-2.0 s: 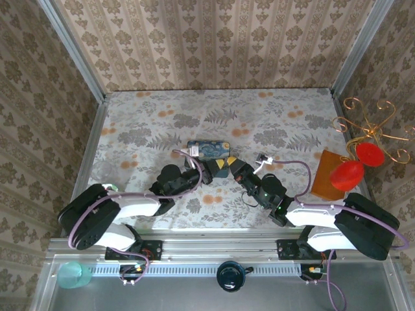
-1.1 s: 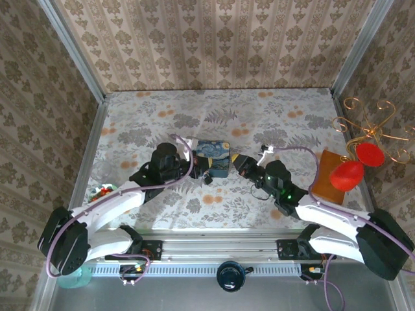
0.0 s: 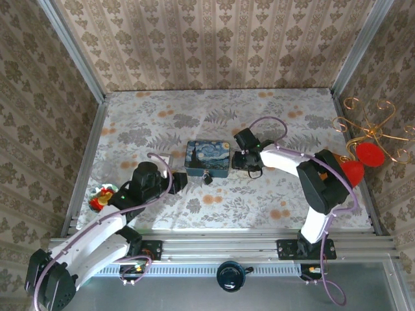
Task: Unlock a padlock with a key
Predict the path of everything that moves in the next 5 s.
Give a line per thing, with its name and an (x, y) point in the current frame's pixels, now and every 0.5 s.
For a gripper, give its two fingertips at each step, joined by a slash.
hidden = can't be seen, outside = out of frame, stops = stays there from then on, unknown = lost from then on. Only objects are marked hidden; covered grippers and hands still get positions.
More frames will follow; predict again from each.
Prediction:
small silver key: hidden hidden hidden hidden hidden (209, 163) (209, 162) (209, 162) (224, 169) (219, 179) (218, 180)
robot's left gripper: (176, 171)/(186, 173) (175, 172)/(185, 173) (174, 172)/(184, 173) (181, 170)/(189, 172) (202, 171)/(208, 181) (212, 171)/(215, 178) (214, 171)/(215, 172) (211, 165)/(211, 165) (216, 175)/(216, 175) (217, 185)/(217, 186) (216, 187)/(217, 188)
robot's right gripper: (236, 164)/(245, 165) (237, 166)/(244, 166) (240, 165)/(241, 165) (239, 162)/(240, 162) (223, 153)/(223, 153) (211, 158)/(211, 158) (209, 157)/(210, 157) (212, 156)/(218, 154) (223, 174)/(227, 167) (219, 182)/(221, 176) (219, 183)/(221, 179)

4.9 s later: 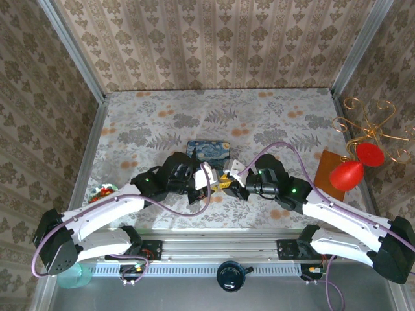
small black padlock: hidden hidden (207, 179) (207, 179) hidden hidden hidden hidden hidden (212, 168) (214, 163)
small silver key: (218, 179) (219, 182) (223, 171) (225, 172) (228, 172) (229, 172) (229, 172) (230, 173) (230, 178) (223, 178) (222, 175)
robot's left gripper: (217, 187)/(217, 187) (216, 188)/(216, 188) (194, 165)/(200, 171) (192, 179)/(202, 180) (202, 170)/(214, 171) (202, 166)/(215, 165) (206, 170)/(214, 170) (209, 171)/(211, 171) (211, 166)/(213, 166) (213, 168)/(214, 166) (216, 164)/(217, 162)
robot's right gripper: (219, 183)/(221, 178) (220, 183)/(220, 182) (226, 170)/(227, 169) (230, 171)/(230, 171) (231, 172)/(232, 172) (231, 171)/(232, 171) (231, 171)/(232, 171) (231, 172)/(232, 172) (233, 178)/(233, 178) (226, 178)/(226, 178) (225, 175)/(225, 176)

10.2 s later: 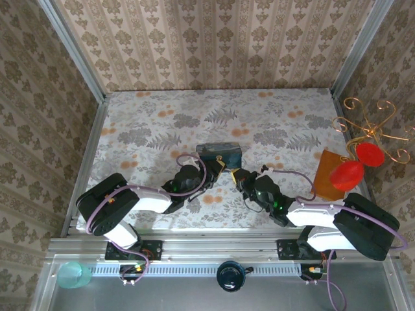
small black padlock: (221, 162) (222, 161) (222, 161) (222, 160) (222, 160) (221, 162) (215, 166) (212, 169) (213, 170) (214, 173) (215, 175)
robot's left gripper: (224, 165)/(224, 163) (225, 164)/(225, 162) (225, 163)/(225, 161) (224, 162)/(224, 161) (224, 162)/(224, 160) (225, 164)/(225, 162) (213, 167)/(214, 166) (211, 170)/(212, 169) (213, 172)/(214, 171) stops
robot's right gripper: (233, 170)/(234, 170) (234, 168)/(234, 168) (233, 167)/(233, 168) (232, 168)/(232, 168) (229, 169)/(230, 169) (226, 167)/(228, 171) (223, 171)/(231, 172) (213, 182)/(219, 175) (214, 182)/(219, 175) (216, 178)/(216, 177) (215, 181)/(221, 177)

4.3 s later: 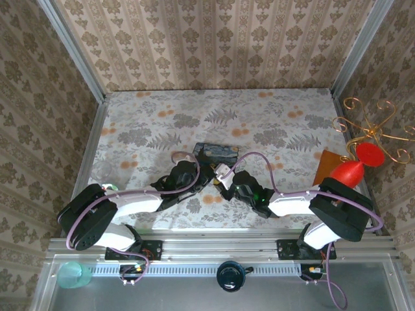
blue Starry Night tin box: (215, 159) (216, 158) (216, 157) (217, 156) (215, 155) (215, 154) (215, 154) (214, 153) (214, 152) (218, 150) (220, 147)
robot's left gripper: (215, 171)/(216, 170) (215, 172)/(216, 170) (213, 175)/(215, 174) (193, 166)/(205, 163) (190, 152)/(203, 151) (191, 152)/(204, 151) (191, 151)/(203, 150) (191, 151)/(203, 149) (192, 152)/(203, 150) (201, 159)/(212, 156) (206, 159)/(217, 156)
robot's right gripper: (215, 178)/(218, 175) (214, 181)/(216, 179) (218, 182)/(224, 180) (220, 178)/(228, 176) (216, 176)/(225, 173) (212, 175)/(222, 171) (215, 175)/(221, 172) (213, 176)/(220, 174) (218, 174)/(220, 173) (227, 169)/(228, 169) (231, 160)/(233, 160)

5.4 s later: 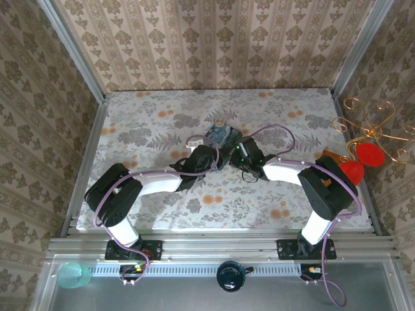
small black padlock: hidden hidden (238, 161) (240, 160) (239, 157) (236, 154) hidden hidden hidden (250, 162) (250, 162)
robot's left gripper: (208, 158)/(218, 155) (208, 158)/(219, 154) (209, 158)/(219, 154) (209, 158)/(219, 154) (209, 157)/(220, 154) (211, 157)/(222, 153) (212, 156)/(223, 153) (208, 157)/(220, 154) (185, 154)/(199, 153) (136, 146)/(158, 147) (126, 147)/(149, 147)
robot's right gripper: (234, 156)/(236, 157) (236, 155)/(240, 156) (237, 160)/(242, 160) (239, 159)/(241, 159) (238, 156)/(240, 156) (237, 152)/(239, 153) (239, 147)/(241, 148) (246, 152)/(248, 153) (249, 159)/(258, 162) (254, 146)/(276, 146) (275, 144)/(298, 141)

